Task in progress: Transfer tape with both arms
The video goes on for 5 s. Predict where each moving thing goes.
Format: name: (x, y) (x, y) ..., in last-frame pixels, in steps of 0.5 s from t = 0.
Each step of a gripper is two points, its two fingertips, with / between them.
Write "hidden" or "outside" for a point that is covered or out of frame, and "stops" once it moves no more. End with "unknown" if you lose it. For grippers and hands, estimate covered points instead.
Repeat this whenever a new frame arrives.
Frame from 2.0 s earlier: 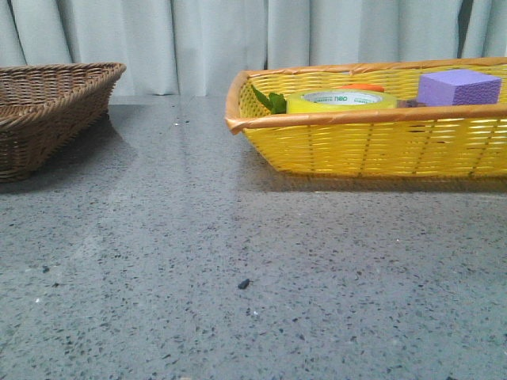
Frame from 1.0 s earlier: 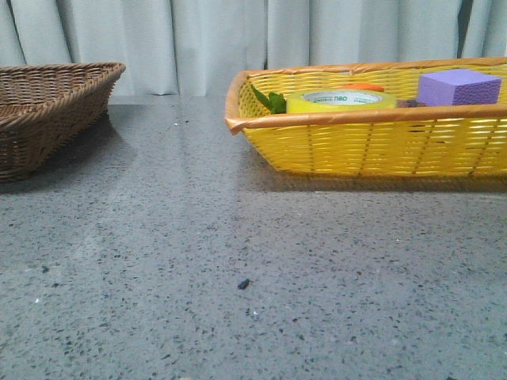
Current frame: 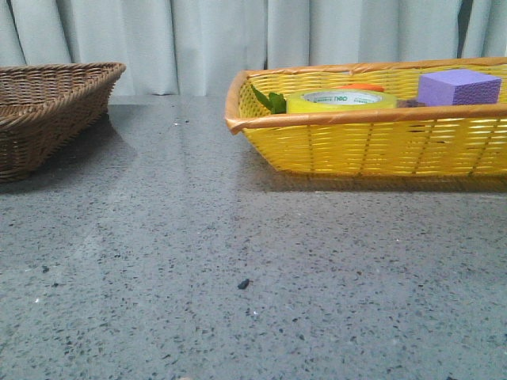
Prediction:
yellow tape roll: (341, 117) (341, 117) (341, 117) (341, 117) (341, 117) (341, 117) (341, 117) (341, 117) (341, 117) (343, 117) (352, 112)
right gripper: outside outside outside outside outside outside outside outside (308, 48)/(370, 47) (284, 119)/(331, 109) (301, 133)/(322, 126)

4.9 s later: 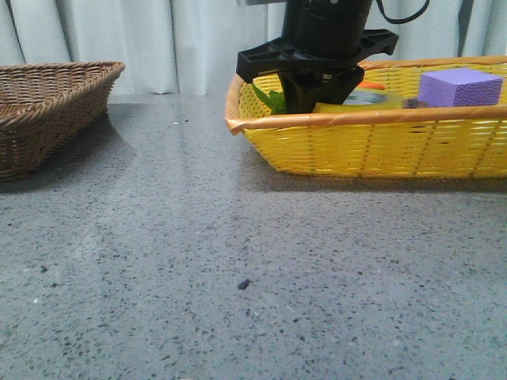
yellow tape roll: (351, 118) (356, 89) (212, 6) (169, 87) (134, 153) (128, 165) (126, 169) stops
right gripper: (302, 139)/(322, 132) (299, 107)/(321, 99) outside outside (59, 171)/(89, 158) (47, 137)/(89, 126) outside outside outside outside outside

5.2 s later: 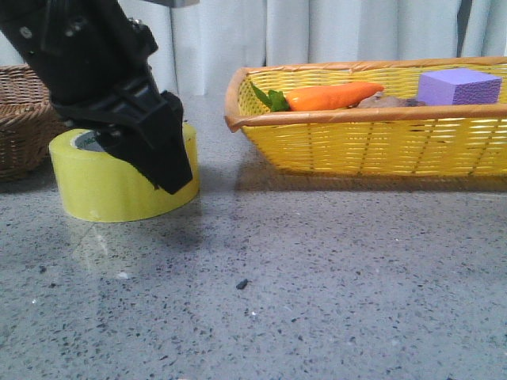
yellow tape roll: (124, 169) (122, 156) (111, 89) (95, 13) hidden hidden (6, 108) stops
left gripper: (178, 191)/(139, 176) (174, 184)/(148, 172) (158, 111)/(135, 100) (139, 28)/(118, 18) outside outside (21, 64)/(0, 57) outside outside outside outside

